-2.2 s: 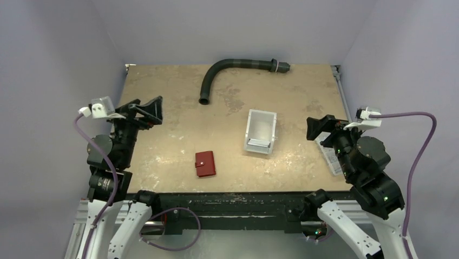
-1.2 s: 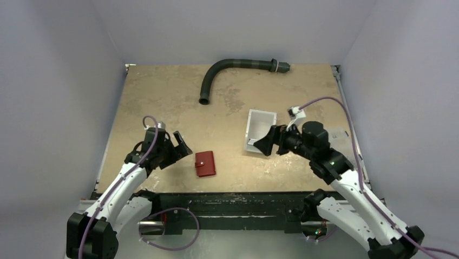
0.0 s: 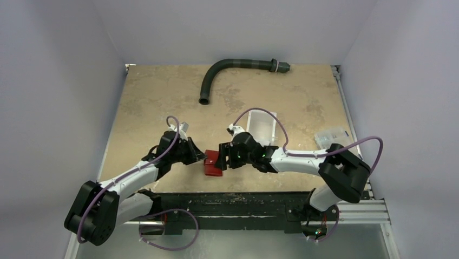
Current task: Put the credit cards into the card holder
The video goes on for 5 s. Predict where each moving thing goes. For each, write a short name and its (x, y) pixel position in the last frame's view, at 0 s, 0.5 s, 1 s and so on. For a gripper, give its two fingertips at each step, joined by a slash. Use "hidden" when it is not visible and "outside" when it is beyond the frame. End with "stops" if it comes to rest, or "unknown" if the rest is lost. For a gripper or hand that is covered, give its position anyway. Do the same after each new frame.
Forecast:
red card holder: (214, 163) (218, 152) (223, 141) (227, 140) (227, 137) (225, 140) (226, 140) (226, 141) (226, 145) (225, 154) (223, 159)
robot's left gripper: (206, 156)/(206, 156) (211, 142)/(211, 142) (215, 135)/(215, 135) (218, 132)/(218, 132) (204, 123)/(216, 122) (216, 144)/(227, 147) (209, 141)/(221, 143) (209, 137)/(223, 140) (216, 139)/(217, 139) (198, 149)/(206, 151) (201, 160)/(216, 163)
robot's right gripper: (215, 165)/(227, 162) (221, 158)/(235, 154) (228, 145)/(237, 141) (228, 141)/(230, 139) (231, 135)/(231, 135) (226, 139)/(226, 139) (226, 139)/(227, 139) (227, 139)/(227, 139) (228, 141)/(228, 141) (227, 154)/(228, 154) (225, 157)/(225, 157)

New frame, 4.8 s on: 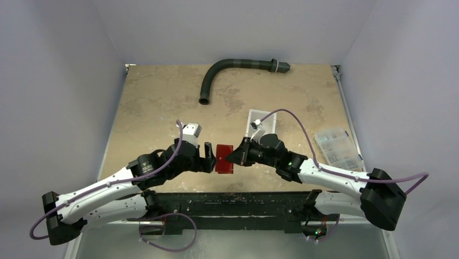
red card holder: (224, 159) (222, 160) (220, 164) (219, 170) (223, 171) stops
robot's left gripper: (198, 156)/(217, 160) (197, 161)/(210, 162) (204, 162)/(204, 162) (217, 167)/(217, 167) (219, 168)/(220, 168) (203, 169)/(204, 169) (197, 174)/(197, 174) (196, 173)/(199, 173) (200, 159)/(207, 158) (208, 170)/(210, 170) (203, 173)/(205, 173)
robot's right gripper: (226, 158)/(227, 158) (224, 159)/(224, 159) (222, 164)/(225, 163) (223, 172)/(238, 168) (224, 172)/(236, 169) (229, 172)/(236, 171) (223, 174)/(231, 173) (208, 178)/(216, 176) (211, 179)/(213, 178) (216, 175)/(220, 174) (221, 177)/(224, 176)

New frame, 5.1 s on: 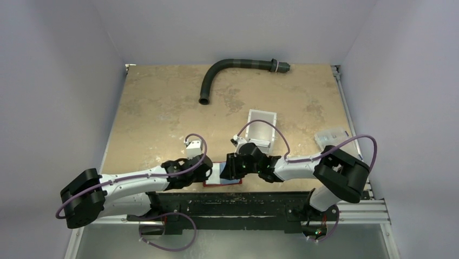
robot's left gripper: (203, 173)/(205, 172) (214, 158)/(218, 158) (209, 171)/(210, 171) (207, 172)/(209, 172) (211, 173)/(213, 173) (212, 173)/(214, 173) (211, 172)/(214, 173) stops
robot's right gripper: (220, 176)/(224, 175) (215, 175)/(215, 175) (230, 165)/(235, 163) (252, 146)/(267, 132) (253, 145)/(262, 128) (255, 152)/(258, 135) (254, 150)/(256, 135) (253, 152)/(255, 138) stops

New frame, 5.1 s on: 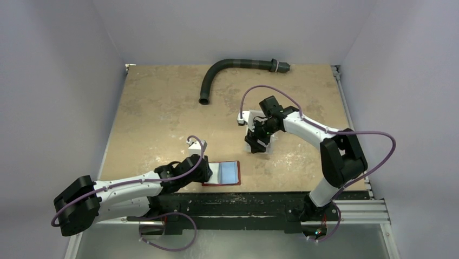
robot's right gripper: (252, 152)/(254, 139) (251, 148)/(252, 142) (252, 144)/(252, 144) (254, 140)/(254, 140) (252, 140)/(253, 137) (254, 152)/(259, 135) (254, 160)/(259, 141) (251, 154)/(259, 138) (241, 141)/(254, 128) (245, 143)/(259, 132) (245, 144)/(255, 135)

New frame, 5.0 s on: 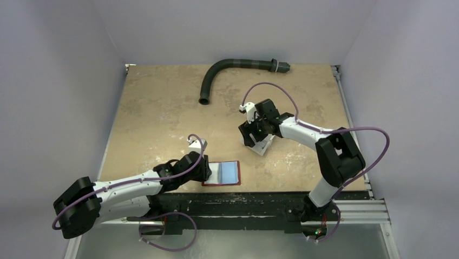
white plastic bin: (265, 134) (263, 136) (261, 137) (260, 139) (259, 140) (257, 142) (256, 145) (260, 142) (268, 134) stops
silver credit card: hidden hidden hidden hidden hidden hidden (259, 143) hidden hidden (272, 109) (260, 119)
robot's left gripper: (206, 171)/(211, 171) (206, 171)/(211, 172) (206, 171)/(210, 172) (206, 171)/(210, 171) (205, 170)/(210, 171) (205, 170)/(210, 171) (205, 171)/(210, 172) (206, 171)/(211, 172) (206, 170)/(212, 171) (208, 163)/(220, 165) (219, 151)/(226, 153)
robot's right gripper: (245, 144)/(255, 135) (247, 144)/(254, 138) (247, 144)/(253, 139) (246, 147)/(252, 142) (246, 146)/(250, 143) (247, 145)/(249, 143) (256, 139)/(256, 139) (271, 132)/(271, 132) (278, 120)/(278, 120) (277, 109)/(277, 109) (242, 137)/(242, 137)

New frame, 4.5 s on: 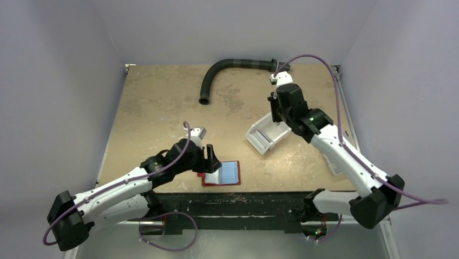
silver credit card: (273, 109) (259, 120) (245, 132) (231, 142) (218, 156) (212, 171) (213, 173) (213, 175) (215, 175) stops
robot's left gripper: (209, 162)/(221, 164) (219, 150)/(226, 153) (230, 150)/(231, 151) (232, 150)/(232, 150) (215, 167)/(215, 167) (211, 178)/(212, 178) (214, 179)/(214, 179) (214, 180)/(214, 180) (216, 182)/(216, 182) stops
robot's right gripper: (274, 109)/(274, 109) (241, 137)/(241, 137) (238, 134)/(238, 134) (233, 138)/(233, 138) (237, 161)/(243, 160) (233, 179)/(233, 179) (231, 174)/(231, 174) (235, 175)/(236, 175) stops

